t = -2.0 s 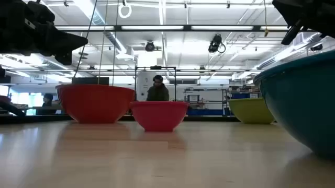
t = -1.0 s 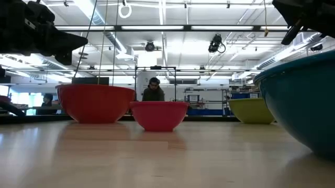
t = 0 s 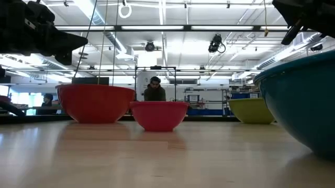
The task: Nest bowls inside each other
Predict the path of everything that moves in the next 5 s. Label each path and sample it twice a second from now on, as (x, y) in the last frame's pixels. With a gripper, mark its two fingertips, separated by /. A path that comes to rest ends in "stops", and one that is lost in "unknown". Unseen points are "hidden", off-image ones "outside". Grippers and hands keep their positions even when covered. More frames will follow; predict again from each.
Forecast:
robot's left gripper: (85, 40)/(85, 40) (85, 40)/(85, 40) (85, 40)/(85, 40) (88, 42)/(88, 42) (90, 44)/(90, 44) (91, 46)/(91, 46) (97, 59)/(100, 48) (35, 70)/(24, 54) outside outside (7, 78)/(5, 77)
robot's right gripper: (274, 0)/(273, 2) outside/(273, 2) (271, 7)/(271, 8) (263, 41)/(263, 43) (241, 54)/(241, 55) (225, 60)/(226, 62) (198, 55)/(202, 64) (193, 71)/(199, 78) (198, 74)/(204, 80) (201, 75)/(206, 81) (201, 77)/(206, 82)

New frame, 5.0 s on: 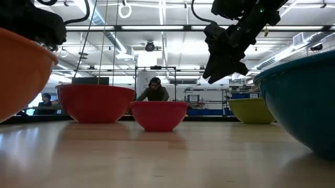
orange bowl: (10, 74) (29, 82) (34, 84) (40, 80) (59, 32) (93, 45) (107, 61) (110, 77) (107, 94) hidden hidden
robot's left gripper: (1, 77)/outside (51, 81)/(49, 74) (70, 59)/(66, 49) (91, 31)/(90, 19) outside outside outside (94, 1)/outside (99, 5)/outside (94, 17)/(100, 13) (103, 40)/(110, 36)
robot's right gripper: (203, 78)/(208, 83) (163, 38)/(166, 48) (103, 42)/(112, 60) (91, 83)/(102, 98) (89, 65)/(90, 68) (121, 47)/(122, 48) (135, 67)/(137, 68) (132, 81)/(133, 81) (125, 74)/(131, 80) (190, 80)/(197, 81) (229, 98)/(236, 96)

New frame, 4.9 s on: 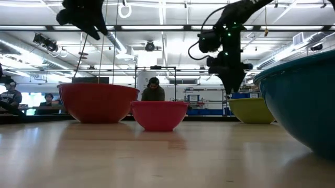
lime green bowl: (255, 111) (253, 110) (180, 84) (137, 68) hidden hidden hidden hidden hidden hidden hidden
teal bowl: (322, 102) (322, 102) (322, 102) (322, 102) (322, 102) (322, 102) (322, 102) (322, 102) (301, 102) (213, 71) (175, 57)
robot's left gripper: (100, 39)/(108, 35) (106, 40)/(112, 34) (95, 29)/(102, 24) (91, 23)/(97, 17) (88, 25)/(95, 19) (96, 42)/(103, 37) (122, 47)/(127, 36) (120, 56)/(121, 35) (116, 70)/(118, 48) (155, 57)/(162, 35) (153, 63)/(154, 62)
robot's right gripper: (227, 96)/(234, 94) (229, 109)/(232, 109) (161, 56)/(162, 57) (109, 49)/(110, 49) (103, 62)/(111, 68) (152, 56)/(158, 62) (212, 59)/(211, 72) (326, 72)/(300, 91) (311, 116)/(310, 118) (216, 67)/(217, 69) (189, 51)/(191, 53)

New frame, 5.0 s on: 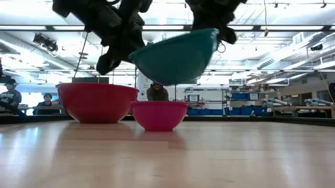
teal bowl: (175, 57) (136, 61) (109, 82) hidden hidden hidden hidden hidden hidden hidden hidden
small pink bowl: (159, 115) (159, 115) (159, 115) (159, 115) (160, 115) (164, 98) (167, 91) (171, 85) (162, 74) (128, 79) hidden
robot's left gripper: (153, 63)/(154, 62) (124, 56)/(124, 56) (100, 75)/(101, 75) (92, 94)/(95, 95) (102, 70)/(111, 68) (137, 67)/(144, 59) (143, 73)/(150, 66) (149, 71)/(157, 63) (151, 79)/(156, 75) (114, 80)/(115, 80) (91, 97)/(93, 97)
robot's right gripper: (189, 51)/(191, 53) (181, 15)/(187, 18) (183, 47)/(189, 49) (169, 81)/(174, 88) (169, 114)/(174, 119) (167, 99)/(168, 100) (170, 80)/(171, 80) (178, 85)/(179, 85) (173, 78)/(175, 79) (174, 51)/(182, 58) (187, 61)/(195, 67)

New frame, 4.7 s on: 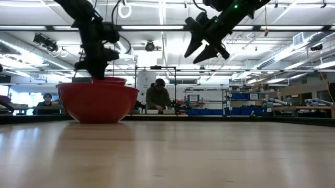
robot's left gripper: (102, 85)/(102, 85) (90, 95)/(97, 94) (115, 43)/(120, 37) outside (96, 1)/(95, 1) (95, 30)/(95, 30) (87, 28)/(87, 28) (82, 34)/(82, 34) (84, 46)/(84, 46) stops
robot's right gripper: (183, 57)/(191, 63) (188, 58)/(196, 64) outside/(204, 3) outside outside (258, 11)/(258, 11) (275, 13)/(275, 13) (271, 25)/(271, 25) (271, 32)/(271, 32) (271, 33)/(269, 35) (271, 33)/(269, 35)

